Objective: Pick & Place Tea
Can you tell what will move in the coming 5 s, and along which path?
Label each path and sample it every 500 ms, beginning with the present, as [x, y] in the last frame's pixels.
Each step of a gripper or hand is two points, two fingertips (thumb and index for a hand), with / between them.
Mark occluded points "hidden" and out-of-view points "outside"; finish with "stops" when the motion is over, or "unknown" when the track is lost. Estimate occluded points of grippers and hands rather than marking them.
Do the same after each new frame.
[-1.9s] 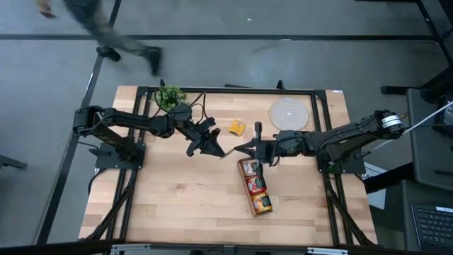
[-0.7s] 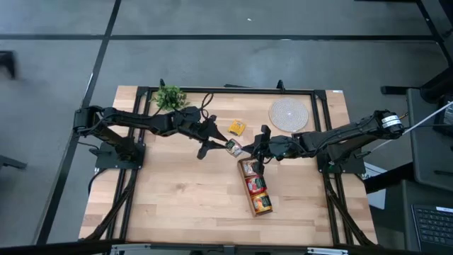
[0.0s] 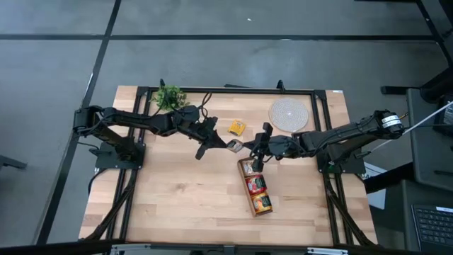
grey tea packet: [235, 146] [232, 150] [232, 154] [232, 158] [235, 160] [241, 161] [247, 162] [252, 163] stops
robot's left gripper: [227, 146]/[227, 147] [225, 149]/[225, 149] [220, 155]/[220, 155] [219, 156]/[219, 156] [228, 160]/[228, 160] [239, 159]/[239, 159] [243, 161]/[243, 161] [243, 159]/[243, 159] [247, 157]/[247, 157] [250, 155]/[250, 155] [253, 154]/[250, 155]
robot's right gripper: [243, 145]/[243, 145] [249, 150]/[250, 147] [261, 160]/[263, 157] [259, 161]/[261, 159] [273, 159]/[275, 156] [281, 151]/[283, 148] [281, 147]/[283, 144] stops

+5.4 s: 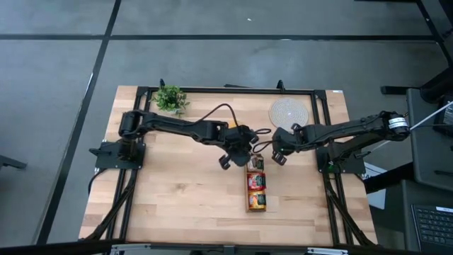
yellow tea packet: [236, 127] hidden [236, 127] [236, 127] [236, 127] [236, 127] [236, 127] [236, 127] [236, 127] [235, 131] [227, 142]
robot's left gripper: [253, 154]/[249, 158] [246, 164]/[244, 167] [248, 163]/[248, 163] [252, 163]/[252, 163] [255, 165]/[255, 165] [256, 165]/[256, 165] [249, 161]/[249, 161] [233, 139]/[233, 139] [233, 125]/[233, 125] [232, 130]/[232, 131] [225, 155]/[225, 155]
robot's right gripper: [279, 146]/[281, 143] [275, 152]/[277, 150] [270, 157]/[270, 157] [265, 160]/[265, 159] [262, 159]/[262, 159] [258, 152]/[258, 152] [264, 148]/[264, 148] [262, 146]/[262, 145] [259, 137]/[260, 136] stops

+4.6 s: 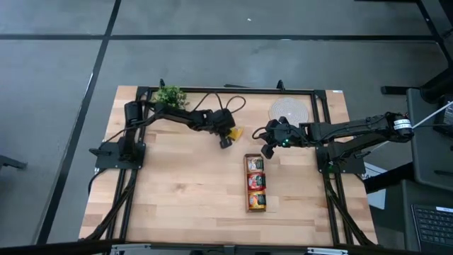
yellow tea packet: [234, 132] [225, 145] [216, 158] [212, 164] [212, 164] [212, 164] [214, 164] stops
robot's left gripper: [230, 133]/[230, 133] [222, 159]/[222, 159] [208, 161]/[208, 161] [205, 168]/[205, 168] [200, 170]/[200, 170] [202, 169]/[202, 169] [205, 166]/[205, 166] [206, 168]/[206, 168] [207, 167]/[207, 167] [210, 164]/[210, 164] [211, 163]/[211, 163]
robot's right gripper: [259, 136]/[260, 135] [259, 138]/[259, 137] [245, 147]/[246, 146] [224, 162]/[224, 161] [221, 169]/[221, 168] [220, 161]/[220, 160] [221, 160]/[221, 159] [225, 161]/[226, 157] [226, 165]/[229, 157] [224, 169]/[226, 164] [223, 165]/[224, 164]

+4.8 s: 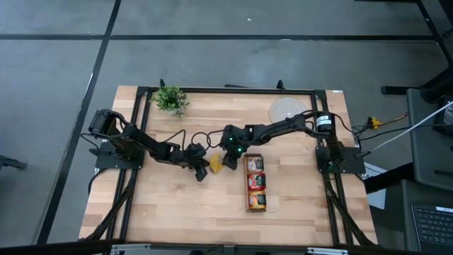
yellow tea packet: [216, 164] [217, 164] [223, 157] [225, 143] [218, 128] [215, 127] [217, 130] [219, 134] [220, 139] [220, 146] [220, 152]
robot's left gripper: [210, 163]/[210, 163] [210, 165]/[211, 165] [204, 158]/[204, 158] [202, 141]/[203, 142] [205, 126]/[206, 133] [212, 126]/[215, 132] [214, 126]/[216, 130] [215, 129]/[215, 130] [215, 151]/[215, 151] [218, 154]/[218, 154] [218, 155]/[218, 155]
robot's right gripper: [224, 167]/[225, 164] [224, 165]/[224, 164] [232, 161]/[232, 161] [236, 141]/[236, 141] [225, 127]/[225, 127] [222, 125]/[222, 125] [223, 126]/[223, 126] [223, 128]/[223, 126] [229, 149]/[228, 142] [231, 155]/[231, 150] [231, 155]/[231, 150]

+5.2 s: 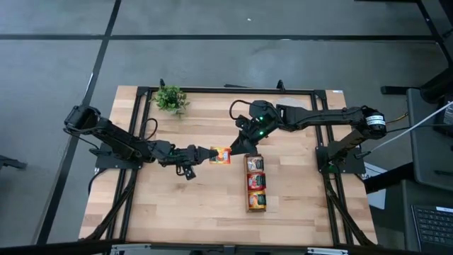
yellow tea packet: [220, 155] [222, 156] [224, 157] [227, 156] [231, 149] [232, 144] [229, 143] [229, 146] [229, 153] [237, 152] [237, 155]
robot's left gripper: [219, 154]/[219, 154] [221, 154]/[221, 154] [221, 149]/[221, 150] [217, 137]/[219, 144] [220, 139]/[221, 149] [222, 137]/[223, 146] [223, 138]/[223, 144] [222, 145]/[222, 145] [222, 150]/[222, 150] [230, 149]/[230, 149] [230, 149]/[230, 149]
robot's right gripper: [230, 155]/[230, 150] [230, 154]/[230, 151] [232, 156]/[232, 155] [236, 157]/[236, 156] [242, 150]/[242, 150] [240, 147]/[240, 147] [236, 146]/[236, 146] [239, 148]/[240, 145] [235, 151]/[237, 143] [235, 153]/[236, 146] [236, 149]/[236, 149]

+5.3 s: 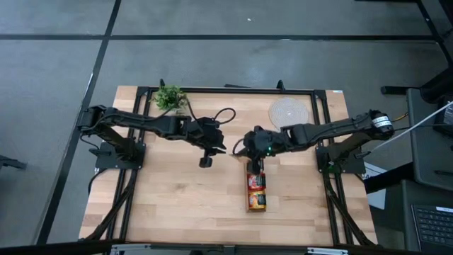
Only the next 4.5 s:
yellow tea packet: [236, 157] [244, 179] [251, 193] [255, 197] stops
second passer-by's hand: outside outside outside outside outside outside [67, 25]/[64, 32] [117, 31]/[114, 37] [208, 40]/[204, 47] [315, 52]/[309, 60]
robot's right gripper: [239, 154]/[239, 154] [247, 177]/[247, 176] [253, 190]/[253, 190] [257, 190]/[257, 189] [260, 189]/[261, 189] [260, 190]/[264, 188] [261, 184]/[265, 181] [259, 183]/[262, 180] [256, 190]/[258, 187] [258, 191]/[258, 191]

